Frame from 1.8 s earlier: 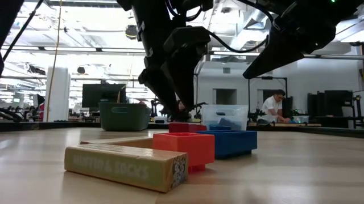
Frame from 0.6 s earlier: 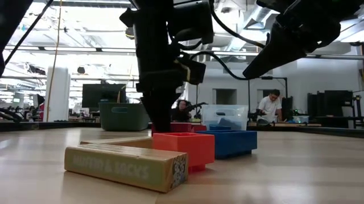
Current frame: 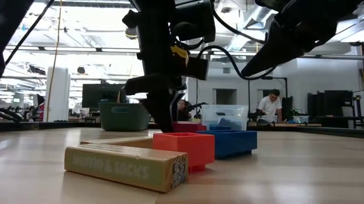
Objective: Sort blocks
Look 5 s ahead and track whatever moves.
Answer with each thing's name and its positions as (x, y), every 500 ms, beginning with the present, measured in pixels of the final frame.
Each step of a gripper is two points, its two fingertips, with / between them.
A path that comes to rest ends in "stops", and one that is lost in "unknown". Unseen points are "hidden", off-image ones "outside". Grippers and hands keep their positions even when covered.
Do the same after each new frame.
dark red block: (180, 129) (175, 119) (161, 87) hidden hidden hidden hidden hidden hidden hidden hidden
robot's left gripper: (173, 133)/(169, 137) (166, 122)/(162, 125) (152, 92)/(150, 93) (107, 67)/(104, 63) outside outside outside (3, 54)/outside (110, 85)/(103, 75) (146, 89)/(145, 91) (138, 90)/(133, 95)
robot's right gripper: (243, 73)/(243, 72) (238, 74)/(239, 73) (239, 76)/(240, 74) (235, 78)/(237, 76) (233, 76)/(235, 74) (230, 74)/(232, 73) (230, 74)/(232, 73) (227, 73)/(229, 72) (230, 69)/(233, 70) (223, 98)/(226, 96) (211, 106)/(223, 107)

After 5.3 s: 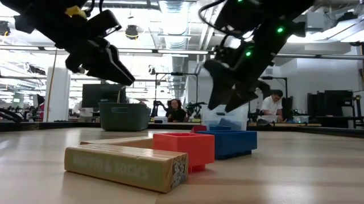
small blue block: (220, 131) (220, 131) (220, 131) (218, 131) (218, 126) (221, 115) (226, 103) (229, 93) (224, 95) (220, 97) (222, 104)
robot's left gripper: (135, 80)/(132, 84) (129, 78)/(127, 80) (127, 81)/(125, 83) (124, 84)/(121, 87) (120, 89)/(117, 92) (118, 90)/(115, 93) (116, 92)/(112, 95) (116, 92)/(112, 96) (112, 96)/(108, 99) (112, 96)/(108, 99) (112, 95)/(110, 96)
robot's right gripper: (208, 108)/(225, 110) (206, 118)/(224, 116) (208, 134)/(228, 131) (210, 136)/(225, 132) (222, 135)/(227, 132) (226, 125)/(230, 122) (235, 118)/(239, 115) (240, 97)/(241, 95) (227, 93)/(228, 92) (227, 98)/(228, 97) (226, 106)/(227, 106)

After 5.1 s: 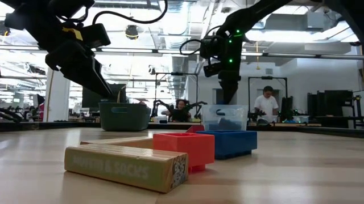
small blue block: (223, 105) (224, 106) (224, 107) (224, 107) (224, 107) (224, 107) (220, 120) (217, 125) stops
robot's left gripper: (112, 95)/(109, 95) (111, 95)/(108, 95) (111, 96)/(108, 95) (110, 96)/(107, 96) (110, 97)/(106, 97) (110, 97)/(106, 97) (110, 97)/(106, 97) (115, 94)/(109, 97) (119, 90)/(113, 93) (113, 87)/(105, 89) (116, 59)/(105, 56)
robot's right gripper: (226, 106)/(227, 106) (228, 106)/(228, 106) (228, 106)/(228, 106) (229, 106)/(229, 106) (229, 106)/(229, 106) (230, 106)/(230, 106) (231, 106)/(231, 106) (213, 79)/(213, 79) (173, 87)/(178, 89) (184, 97)/(198, 95) (184, 110)/(200, 110)

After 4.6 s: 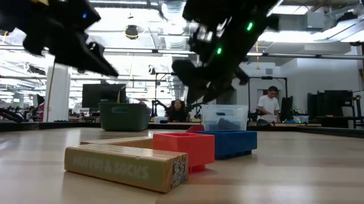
red wedge block: (195, 130) (195, 130) (195, 130) (195, 130) hidden hidden (184, 94) (152, 44) (117, 24) (120, 21) (123, 15)
robot's left gripper: (118, 77)/(110, 77) (115, 58)/(103, 54) (107, 57)/(92, 53) (104, 63)/(87, 59) (102, 66)/(85, 64) (98, 75)/(81, 75) (112, 73)/(97, 80) (127, 32)/(114, 41) (128, 26)/(115, 35) (128, 17)/(119, 27) (127, 4)/(118, 18)
robot's right gripper: (187, 102)/(202, 101) (181, 110)/(197, 110) (174, 113)/(190, 113) (180, 125)/(196, 122) (182, 135)/(197, 132) (181, 139)/(186, 138) (183, 91)/(186, 94) (146, 29)/(147, 38) (111, 10)/(112, 21) (117, 19)/(118, 28) outside/(122, 8)

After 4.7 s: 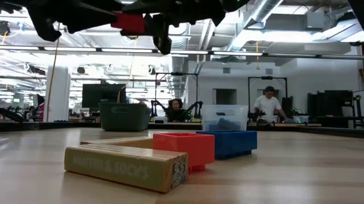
red wedge block: (123, 20) (122, 11) (121, 2) hidden hidden hidden hidden hidden hidden hidden hidden
robot's left gripper: (125, 8)/(117, 18) (135, 5)/(128, 17) (144, 3)/(142, 12) (145, 11)/(143, 15) (103, 43)/(97, 40) outside outside outside (40, 56)/(17, 43) (52, 62)/(32, 52) (49, 56)/(28, 46)
robot's right gripper: (123, 9)/(124, 19) outside/(120, 2) outside/(119, 5) outside/(129, 13) (158, 33)/(160, 47) (154, 60)/(160, 70) (156, 66)/(162, 75) (158, 67)/(164, 76) (152, 77)/(155, 82) (140, 113)/(131, 112) (141, 124)/(130, 122)

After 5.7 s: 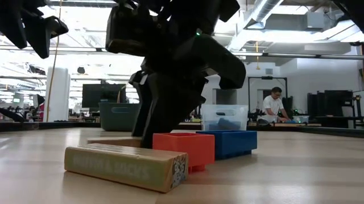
long wooden block: (123, 144) (201, 106) (280, 67) (358, 28) hidden hidden hidden hidden hidden hidden hidden
robot's left gripper: (46, 58)/(25, 49) (43, 60)/(22, 52) (71, 54)/(57, 51) (92, 28)/(76, 23) (93, 20)/(75, 12) (60, 27)/(25, 12) (34, 13)/outside (7, 47)/outside (2, 55)/outside (2, 63)/outside (3, 63)/outside
robot's right gripper: (153, 151)/(146, 147) (173, 140)/(169, 138) (273, 62)/(269, 63) outside outside outside outside (242, 76)/(236, 83) (249, 107)/(228, 106) (227, 121)/(206, 115) (235, 139)/(215, 131)

